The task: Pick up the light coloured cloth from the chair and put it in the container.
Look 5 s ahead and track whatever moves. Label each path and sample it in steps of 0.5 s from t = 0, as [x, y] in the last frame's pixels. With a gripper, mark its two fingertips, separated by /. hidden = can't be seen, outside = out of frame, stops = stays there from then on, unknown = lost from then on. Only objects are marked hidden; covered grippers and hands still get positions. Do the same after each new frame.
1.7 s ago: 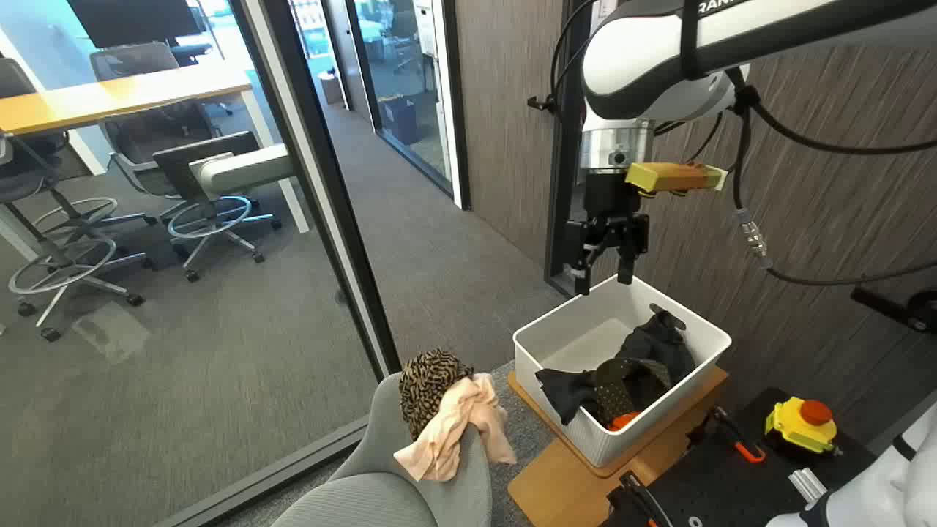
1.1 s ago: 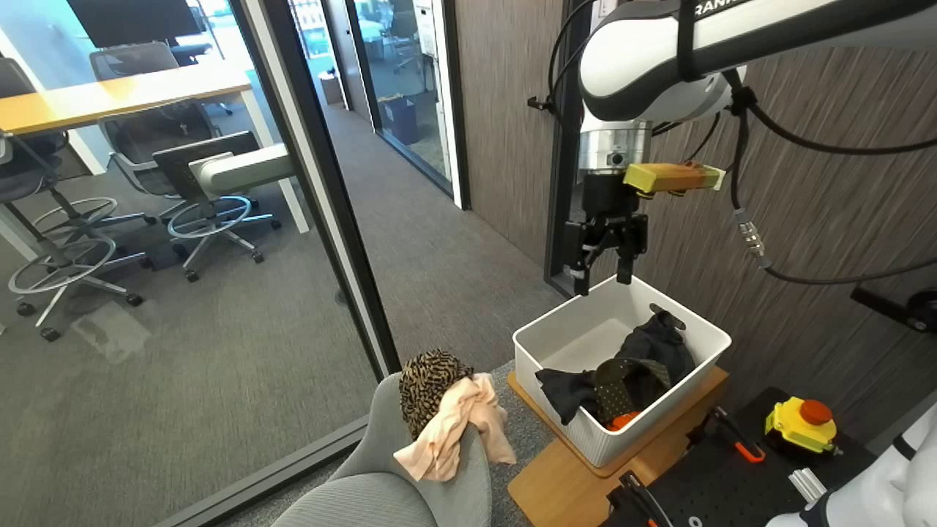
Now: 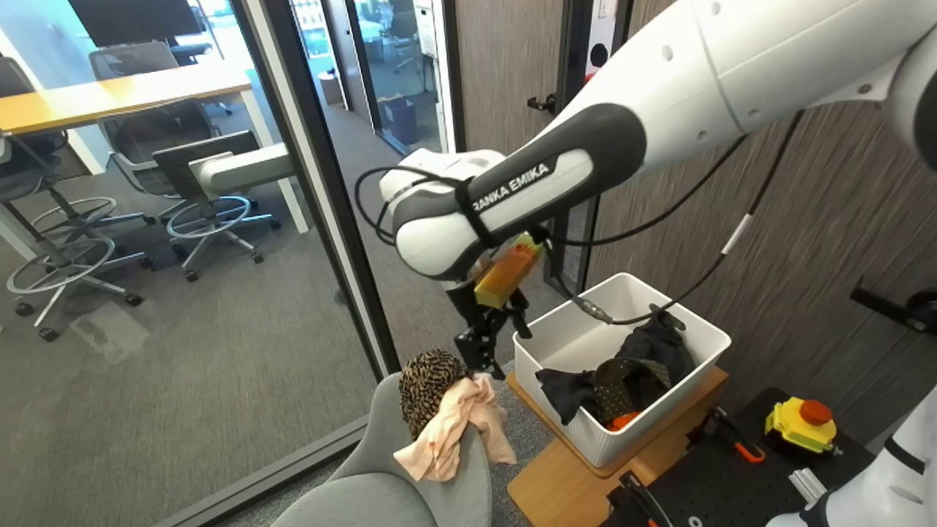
gripper: [527, 336]/[502, 374] [474, 372]/[456, 418] [444, 393]/[425, 443] [431, 401]/[410, 449] [438, 408]/[418, 455] [443, 408]/[424, 453] [448, 406]/[428, 451] [448, 408]/[430, 449] [446, 422]/[439, 438] [445, 429]/[443, 433] [439, 428]/[438, 432]

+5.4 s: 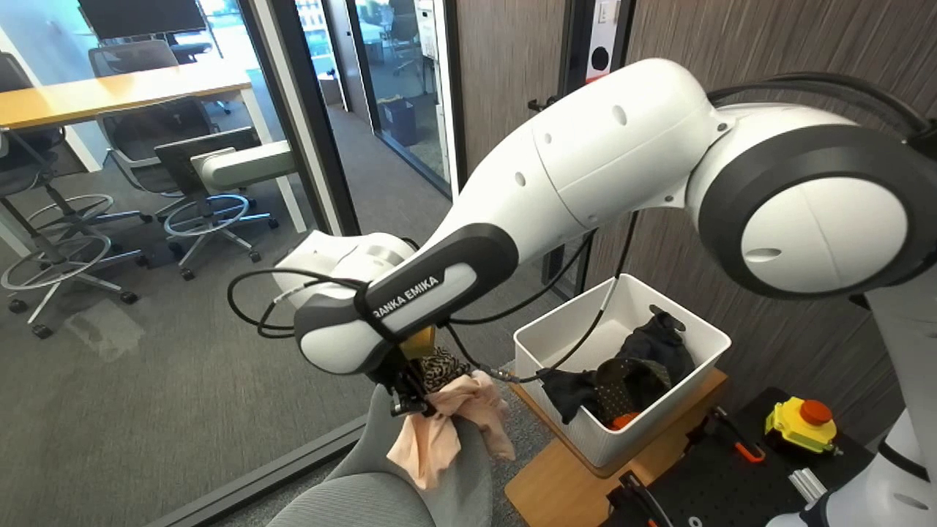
light peach cloth: [449, 426] [459, 392] [477, 335] [533, 294] [603, 297] [625, 338] [628, 360] stops
animal print cloth: [433, 388] [429, 409] [427, 416] stops
gripper: [431, 408]/[431, 412] [448, 355]/[448, 358] [478, 278]/[477, 280] [546, 229]/[544, 230] [628, 211]/[625, 213] [655, 256]/[652, 259] [653, 299]/[649, 302] [652, 321]/[649, 323] [649, 327]/[646, 329] [651, 327]/[634, 335] [657, 317]/[618, 334]

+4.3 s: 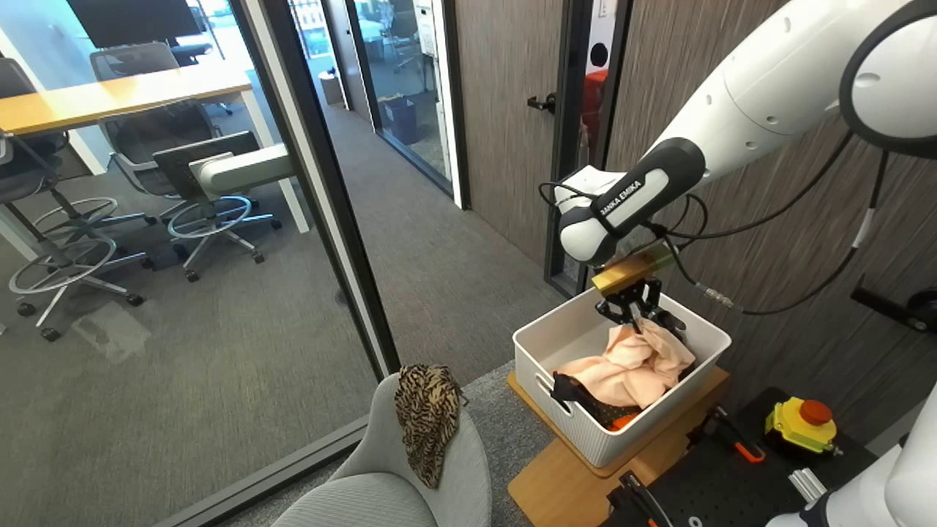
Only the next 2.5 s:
gripper: [649, 328]/[640, 332] [653, 324]/[620, 338] [671, 304]/[630, 325] [687, 284]/[645, 311] [704, 274]/[667, 304] [712, 278]/[677, 309]

